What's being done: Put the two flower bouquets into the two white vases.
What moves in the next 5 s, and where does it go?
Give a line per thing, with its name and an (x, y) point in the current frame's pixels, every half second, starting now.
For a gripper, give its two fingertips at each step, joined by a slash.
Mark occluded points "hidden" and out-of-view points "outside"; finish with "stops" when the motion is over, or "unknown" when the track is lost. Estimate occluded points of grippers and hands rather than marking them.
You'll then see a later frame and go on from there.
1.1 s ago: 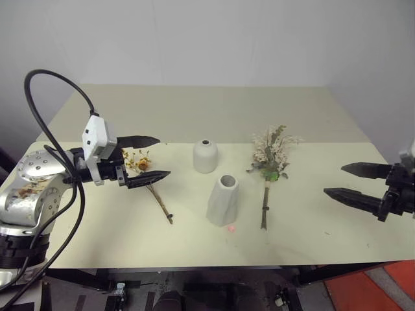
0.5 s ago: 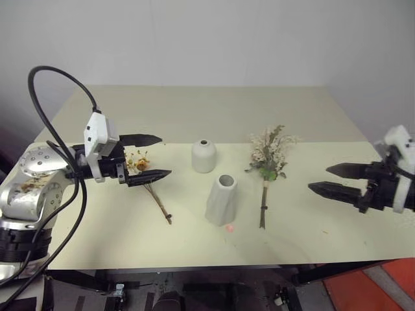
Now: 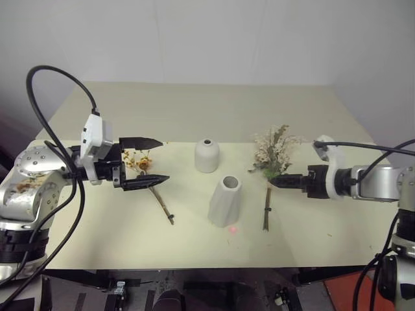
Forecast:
white and pink flower bouquet: (269, 166) (269, 166) (267, 165) (266, 141) (268, 43) (268, 34) (260, 33) (232, 59) (227, 72) (223, 101) (226, 134)
left gripper: (163, 144)/(170, 177) (161, 153)/(169, 187) (163, 154)/(171, 188) (163, 147)/(172, 182) (158, 138)/(168, 168) (166, 135)/(173, 167) (172, 135)/(175, 168) (171, 139)/(167, 172) (164, 139)/(164, 171) (153, 146)/(160, 173) (130, 163)/(150, 179)
right gripper: (274, 179)/(269, 181) (257, 188)/(251, 187) (252, 186)/(247, 184) (257, 167)/(255, 167) (250, 85)/(247, 86) (243, 78)/(240, 79) (233, 80)/(229, 80) (213, 113)/(210, 114) (211, 128)/(208, 129) (217, 150)/(212, 154) (250, 157)/(238, 176)

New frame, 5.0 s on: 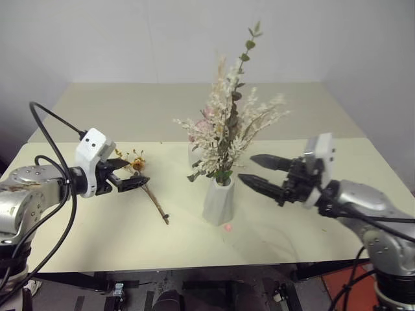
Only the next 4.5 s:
white and pink flower bouquet: (226, 134) (229, 135) (231, 135) (233, 135) (237, 135) (234, 135) stops
yellow flower bouquet: (139, 180) (143, 180) (148, 181) (151, 143) (153, 79) (193, 61) (209, 70) (212, 77) (212, 80) (209, 101)
left gripper: (130, 163)/(150, 179) (143, 177)/(164, 190) (151, 187)/(162, 194) (154, 157)/(160, 160) (159, 101)/(162, 103) (197, 83)/(200, 87) (213, 90)/(215, 93) (214, 94)/(216, 97) (214, 96)/(216, 99) (204, 103)/(214, 110)
right gripper: (250, 157)/(238, 176) (264, 153)/(256, 175) (269, 142)/(262, 167) (273, 140)/(266, 164) (277, 142)/(269, 165) (294, 146)/(283, 163) (304, 150)/(290, 166) (307, 152)/(292, 168) stops

